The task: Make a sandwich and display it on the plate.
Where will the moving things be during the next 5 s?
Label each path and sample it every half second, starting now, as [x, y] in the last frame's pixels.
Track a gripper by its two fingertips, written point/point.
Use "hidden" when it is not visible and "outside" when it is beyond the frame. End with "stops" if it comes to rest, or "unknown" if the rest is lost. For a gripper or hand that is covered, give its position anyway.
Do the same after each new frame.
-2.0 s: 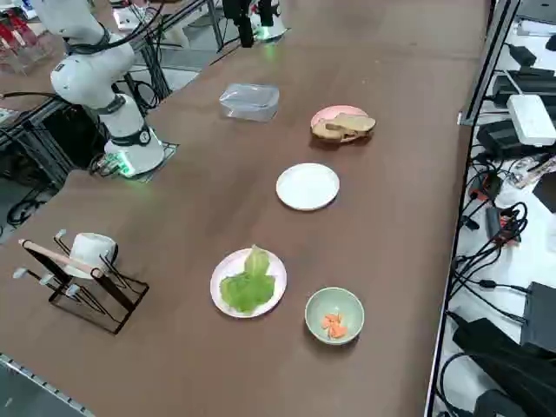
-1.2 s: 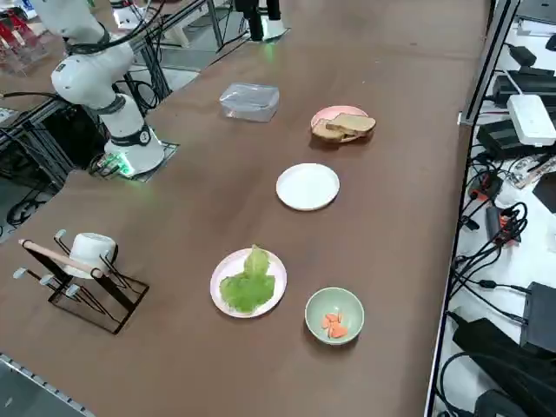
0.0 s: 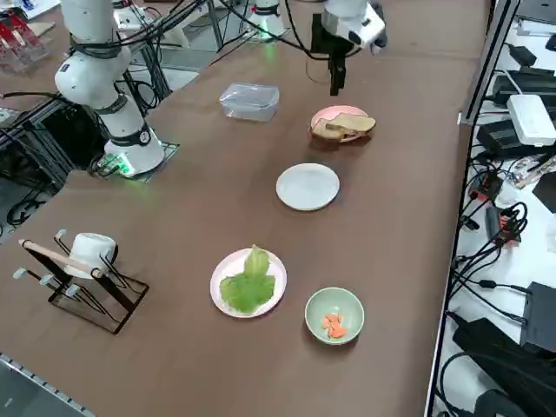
slice of bread: [351, 123] [351, 123] [351, 123] [351, 123] [351, 123] [351, 123] [351, 124] [352, 124] [353, 121] [355, 116] [356, 105]
gripper: [334, 94]/[332, 68] [352, 106]/[348, 78] [363, 114]/[357, 87] [361, 125]/[352, 100] [360, 134]/[350, 109] [361, 138]/[350, 114] [365, 142]/[355, 120] [365, 140]/[357, 123] [363, 135]/[360, 128] [364, 126]/[363, 123] [364, 106]/[362, 104]

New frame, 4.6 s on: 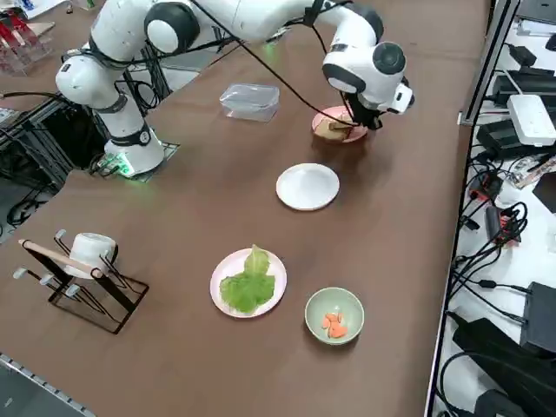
slice of bread: [355, 115] [356, 101] [353, 103] [348, 118] [343, 134] [336, 150] [328, 165] [324, 177] [324, 180] [325, 177] [324, 173]
gripper: [365, 122]/[363, 119] [362, 101]/[361, 99] [350, 122]/[350, 119] [341, 131]/[342, 128] [342, 135]/[343, 132] [325, 149]/[327, 146] [317, 165]/[319, 163] [316, 171]/[319, 169] [314, 177]/[317, 175] [317, 172]/[320, 170] [317, 166]/[320, 164]

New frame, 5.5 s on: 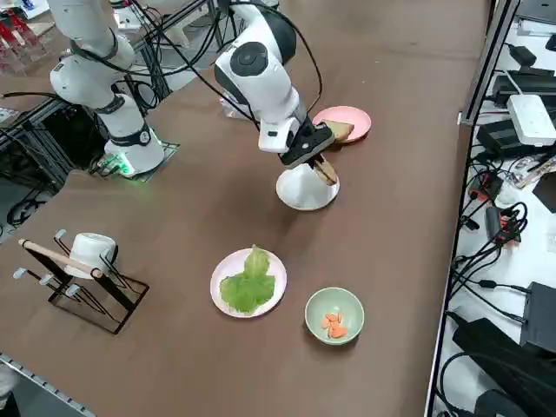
slice of bread: [323, 169] [322, 171] [321, 173] [320, 174] [318, 176] [314, 181] [310, 185] stops
gripper: [315, 165]/[318, 163] [314, 166]/[317, 164] [313, 168]/[316, 166] [313, 169]/[315, 168] [304, 176]/[321, 163] [299, 176]/[325, 155] [294, 170]/[319, 146] [292, 144]/[315, 119] [285, 152]/[303, 128] [275, 186]/[289, 160] [291, 223]/[296, 195]

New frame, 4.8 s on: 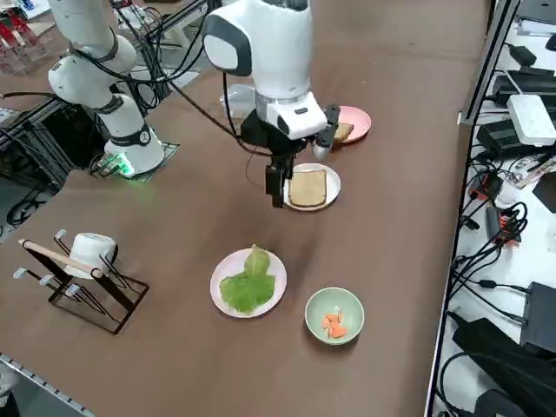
green bowl: [334, 315] [334, 315] [334, 315] [334, 316] [336, 313] [340, 306] [347, 270] [346, 227] [336, 188] [330, 163] [325, 152]
orange carrot slices: [334, 326] [334, 326] [334, 326] [334, 326] [337, 322] [343, 315] [348, 278] [346, 236] [337, 198] [330, 173] [325, 162]
gripper: [278, 204]/[289, 177] [305, 248]/[304, 220] [326, 287]/[318, 259] [333, 304]/[325, 279] [333, 306]/[329, 292] [336, 293]/[335, 292] [338, 257]/[338, 256] [340, 204]/[340, 203] [337, 160]/[337, 159] [336, 145]/[336, 144] [332, 133]/[332, 132]

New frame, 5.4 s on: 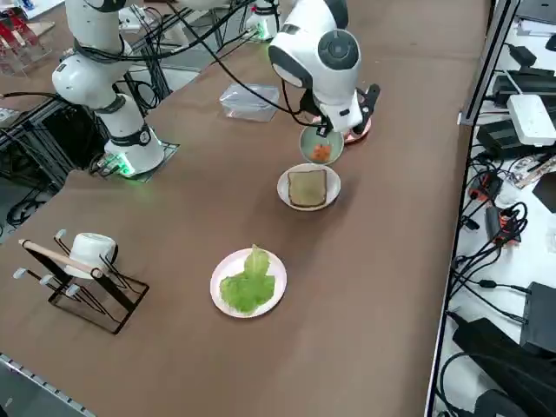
green bowl: [321, 144] hidden hidden hidden hidden [312, 155] [312, 155] [311, 157] [310, 158] [309, 159] [307, 161]
orange carrot slices: [321, 153] hidden hidden hidden hidden [312, 163] [312, 164] [311, 166] [310, 168] stops
gripper: [329, 127]/[329, 126] [321, 129]/[321, 129] [315, 135]/[315, 134] [313, 139]/[313, 138] [311, 139]/[312, 138] [313, 139]/[313, 138] [313, 141]/[313, 140] [310, 143]/[310, 142] [311, 141]/[311, 140] [309, 144]/[309, 144] [307, 146]/[307, 146]

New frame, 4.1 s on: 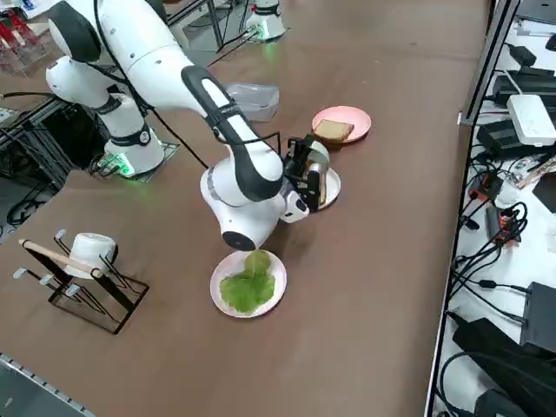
green bowl: [310, 158] [308, 160] [307, 162] [306, 163] [307, 163] [308, 163] [309, 162] [309, 161] [310, 157] [310, 151] [310, 146]
orange carrot slices: [310, 169] [309, 170] [308, 171] [308, 172] [309, 173] [310, 177] [311, 181] [313, 184] stops

